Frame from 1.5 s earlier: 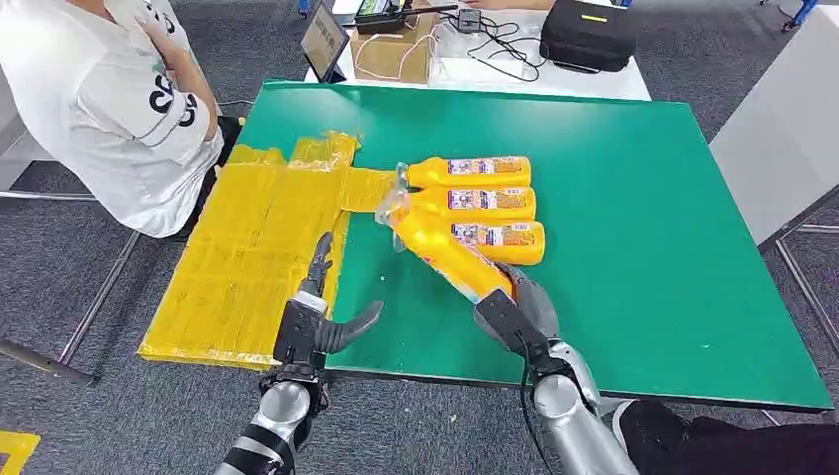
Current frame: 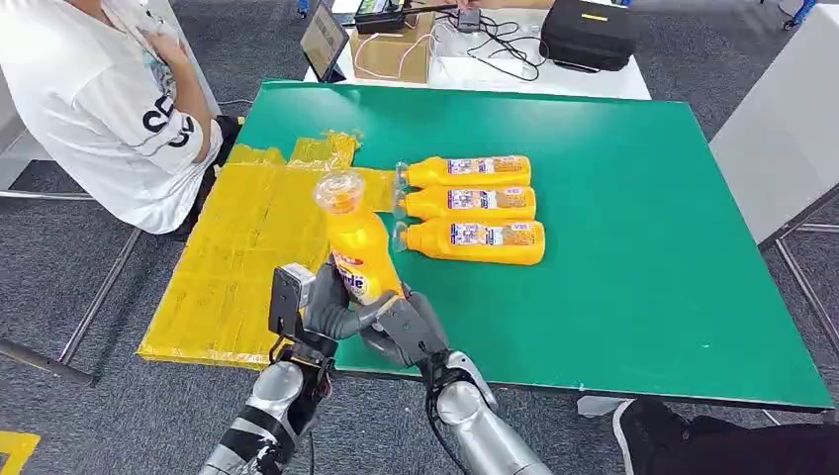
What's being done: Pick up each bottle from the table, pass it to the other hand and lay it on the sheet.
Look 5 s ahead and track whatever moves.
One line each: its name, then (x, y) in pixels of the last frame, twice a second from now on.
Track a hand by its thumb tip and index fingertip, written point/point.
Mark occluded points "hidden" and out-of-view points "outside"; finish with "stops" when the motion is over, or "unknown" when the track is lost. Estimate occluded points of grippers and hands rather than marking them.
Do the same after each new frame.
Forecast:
orange juice bottle: (363, 252) (346, 247) (329, 243) (300, 241) (266, 250) (256, 260) (252, 259) (249, 258) (254, 249) (266, 224) (271, 197)
orange juice bottle: (472, 240) (472, 240) (472, 240) (472, 240) (472, 240) (473, 252) (476, 281) (478, 311) (478, 302) (477, 278) (449, 256)
left robot hand: (395, 297)/(343, 249) (372, 284)/(326, 235) (349, 271)/(309, 220) (318, 262)/(288, 215) (285, 269)/(270, 228) (278, 286)/(268, 237) (285, 288)/(266, 228) (292, 290)/(265, 219) (319, 295)/(294, 220) (329, 293)/(307, 213) (348, 292)/(329, 217)
right robot hand: (366, 336)/(400, 283) (378, 327)/(416, 268) (390, 319)/(432, 253) (413, 305)/(459, 237) (431, 291)/(477, 225) (424, 293)/(465, 225) (426, 306)/(465, 233) (429, 318)/(465, 241) (475, 323)/(493, 257) (488, 311)/(498, 257) (461, 297)/(476, 242)
person's right hand: (160, 34)/(142, 30) (160, 33)/(139, 29) (160, 32)/(137, 28) (161, 34)/(137, 31) (198, 44)/(177, 42) (283, 92)/(267, 96) (360, 186)/(353, 208) (438, 279)/(438, 320) (334, 180)/(349, 200) (240, 201)/(258, 236) (213, 146)/(216, 165)

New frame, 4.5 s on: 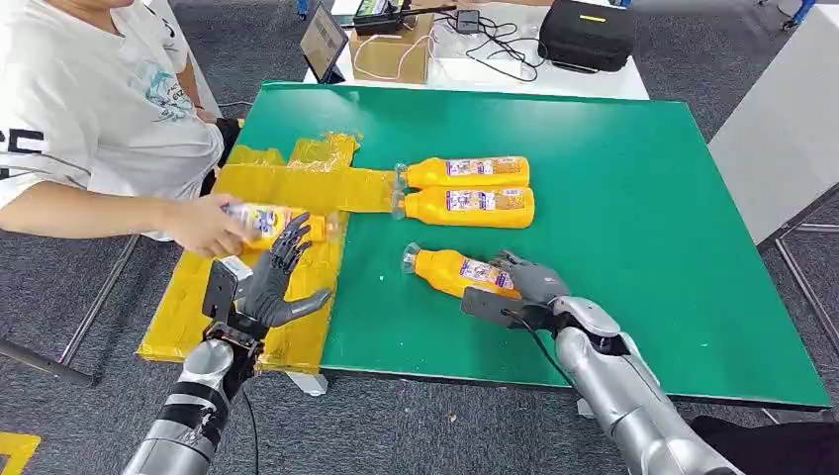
orange juice bottle: (266, 224) (271, 197) (276, 169) (281, 147) stops
orange juice bottle: (477, 278) (449, 256) (421, 234) (392, 220) (361, 239) (343, 255) (337, 258) (321, 247) (283, 235) (251, 234) (244, 263)
left robot hand: (329, 293)/(307, 213) (348, 292)/(329, 217) (367, 292)/(352, 222) (383, 289)/(367, 227) (382, 282)/(355, 231) (367, 284)/(352, 229) (358, 284)/(359, 227) (345, 274)/(342, 225) (305, 263)/(295, 212) (273, 262)/(259, 210) (270, 286)/(267, 233)
right robot hand: (488, 311)/(498, 257) (461, 297)/(476, 242) (433, 283)/(453, 227) (406, 278)/(427, 218) (378, 303)/(393, 233) (358, 317)/(377, 249) (350, 327)/(368, 253) (357, 323)/(380, 238) (382, 297)/(417, 216) (399, 274)/(443, 195) (393, 268)/(430, 187)
person's right hand: (240, 201)/(258, 236) (213, 146)/(216, 165) (187, 91)/(174, 95) (162, 46)/(136, 37) (153, 44)/(126, 33) (152, 43)/(125, 32) (150, 41)/(123, 29) (152, 40)/(125, 29) (155, 38)/(127, 27) (202, 49)/(181, 44) (365, 138)/(367, 158)

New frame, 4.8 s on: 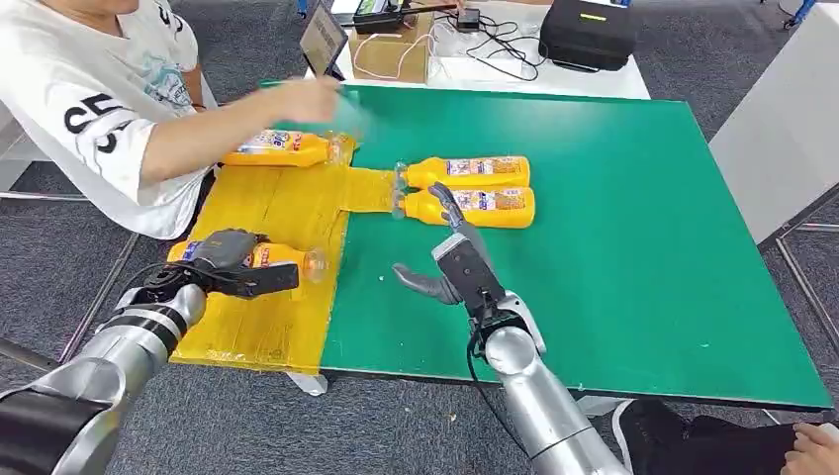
orange juice bottle: (244, 260) (244, 267) (246, 271) (249, 273) (247, 271) (248, 269) (249, 220) (269, 172) stops
orange juice bottle: (468, 206) (476, 242) (474, 272) (470, 301) (478, 300) (493, 295) (515, 290) (524, 289) (524, 293) (518, 286) (471, 266)
left robot hand: (269, 285)/(266, 236) (272, 288)/(268, 229) (268, 274)/(266, 219) (262, 256)/(262, 209) (285, 256)/(270, 206) (302, 262)/(277, 203) (300, 268)/(273, 206) (300, 272)/(271, 209) (299, 272)/(273, 210) (296, 272)/(268, 210) (307, 271)/(280, 210)
right robot hand: (395, 266)/(434, 185) (390, 271)/(424, 189) (401, 287)/(428, 209) (416, 307)/(435, 232) (443, 319)/(453, 250) (467, 322)/(475, 256) (494, 318)/(507, 251) (516, 315)/(530, 249) (531, 325)/(547, 260) (531, 322)/(547, 267) (493, 311)/(509, 261)
person's right hand: (336, 87)/(340, 102) (410, 216)/(407, 241) (386, 202)/(387, 226) (337, 152)/(344, 173) (237, 202)/(237, 229) (191, 242)/(187, 274) (210, 193)/(220, 214) (220, 146)/(237, 160) (220, 144)/(237, 159) (195, 80)/(204, 93) (305, 101)/(317, 110)

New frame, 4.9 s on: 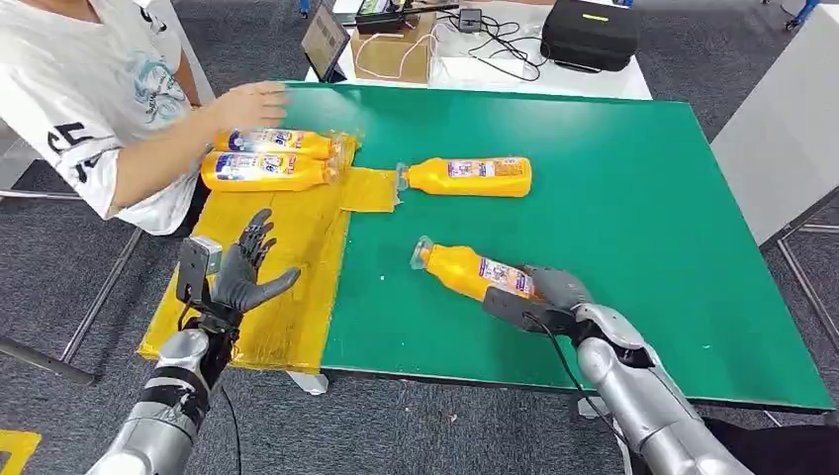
orange juice bottle: (488, 276) (405, 228) (364, 231) (357, 233) (351, 231) (334, 227) (308, 224) (278, 240) (219, 269) (204, 273) (200, 275)
orange juice bottle: (467, 177) (467, 177) (484, 227) (481, 231) (479, 233) (477, 232) (477, 232) (477, 232) (477, 232) (480, 250) (478, 293)
left robot hand: (298, 272)/(269, 210) (345, 270)/(324, 209) (376, 276)/(343, 220) (368, 275)/(359, 211) (362, 271)/(360, 208) (351, 255)/(325, 207) (333, 237)/(288, 202) (294, 262)/(275, 217) (235, 293)/(229, 244) (223, 299)/(225, 240) (238, 278)/(237, 227)
right robot hand: (511, 316)/(524, 268) (422, 290)/(446, 234) (375, 295)/(412, 245) (366, 299)/(400, 245) (357, 304)/(388, 239) (358, 306)/(387, 230) (372, 294)/(406, 223) (404, 264)/(446, 188) (430, 257)/(465, 181) (437, 264)/(465, 184) (444, 276)/(463, 197)
person's right hand: (273, 87)/(288, 91) (434, 160)/(430, 186) (443, 223)/(437, 244) (436, 226)/(431, 247) (430, 226)/(426, 248) (429, 224)/(424, 247) (429, 226)/(423, 247) (427, 226)/(417, 249) (428, 228)/(417, 249) (431, 247)/(417, 264) (430, 286)/(415, 301)

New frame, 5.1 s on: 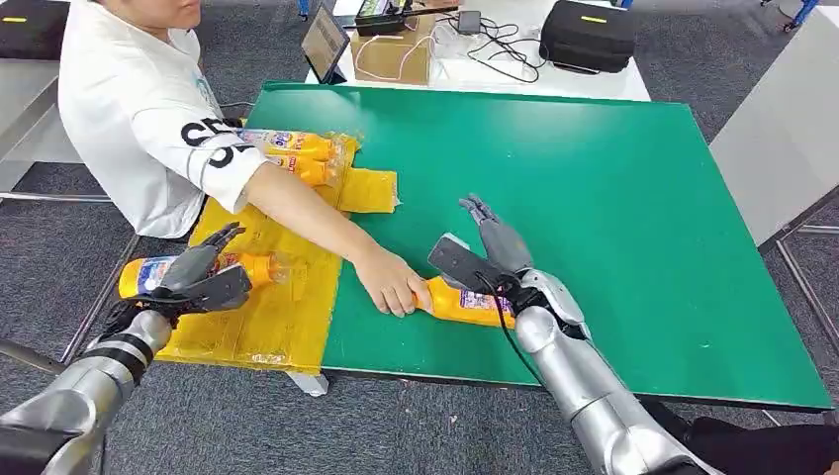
orange juice bottle: (199, 276) (199, 277) (199, 278) (199, 278) (199, 278) (201, 276) (208, 268) (220, 259) (232, 251) (245, 233) (255, 211)
orange juice bottle: (477, 303) (476, 303) (475, 302) (475, 302) (475, 302) (474, 295) (464, 278) (440, 260) (417, 243) (388, 232) (357, 232)
left robot hand: (241, 273)/(240, 224) (261, 272)/(247, 219) (281, 271)/(255, 213) (299, 268)/(266, 208) (309, 265)/(276, 204) (316, 264)/(283, 203) (330, 263)/(300, 203) (343, 266)/(317, 206) (356, 269)/(334, 208) (368, 269)/(343, 213) (373, 264)/(349, 210)
right robot hand: (446, 278)/(463, 199) (450, 294)/(469, 220) (454, 309)/(476, 241) (462, 325)/(483, 258) (479, 335)/(493, 265) (493, 329)/(506, 266) (488, 317)/(503, 265) (463, 309)/(483, 256) (437, 301)/(462, 246) (407, 298)/(437, 242) (373, 302)/(406, 245)
person's right hand: (430, 294)/(414, 310) (425, 295)/(411, 316) (421, 296)/(407, 323) (384, 233)/(380, 258) (280, 175)/(279, 194) (196, 241)/(186, 265) (192, 247)/(193, 280) (200, 234)/(199, 272) (209, 220)/(204, 263) (222, 202)/(218, 247) (237, 181)/(237, 224)

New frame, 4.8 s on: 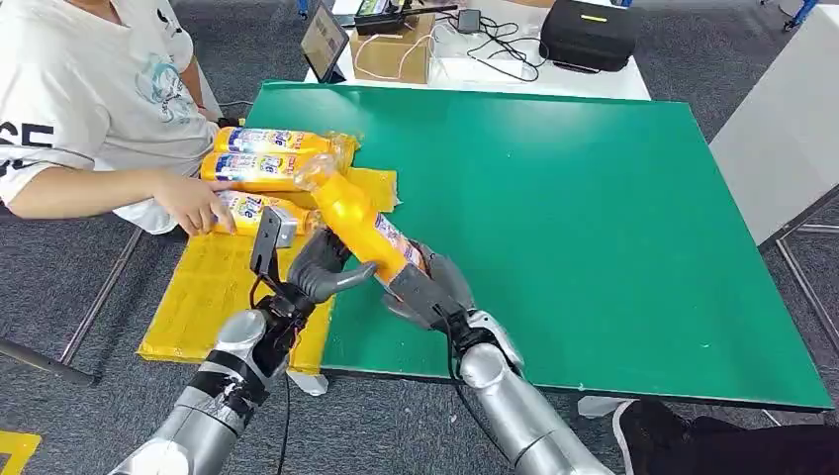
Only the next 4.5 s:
orange juice bottle: (367, 232) (342, 231) (340, 224) (309, 231) (278, 239) (263, 261) (262, 275) stops
left robot hand: (375, 266)/(343, 218) (371, 261)/(358, 198) (371, 258)/(363, 220) (334, 261)/(320, 220) (298, 263)/(277, 219) (281, 285)/(271, 237) (278, 301)/(284, 241) (275, 297)/(286, 234) (267, 273)/(277, 216) (262, 252)/(269, 198)
right robot hand: (385, 299)/(418, 244) (354, 306)/(388, 247) (338, 318)/(371, 237) (382, 298)/(420, 223) (426, 278)/(469, 209) (445, 269)/(488, 200) (443, 270)/(484, 200) (440, 276)/(480, 208) stops
person's right hand: (233, 185)/(233, 230) (243, 175)/(243, 217) (248, 173)/(245, 215) (235, 150)/(237, 180) (223, 127)/(230, 144) (215, 117)/(220, 131) (199, 100)/(208, 117) (187, 92)/(202, 110) stops

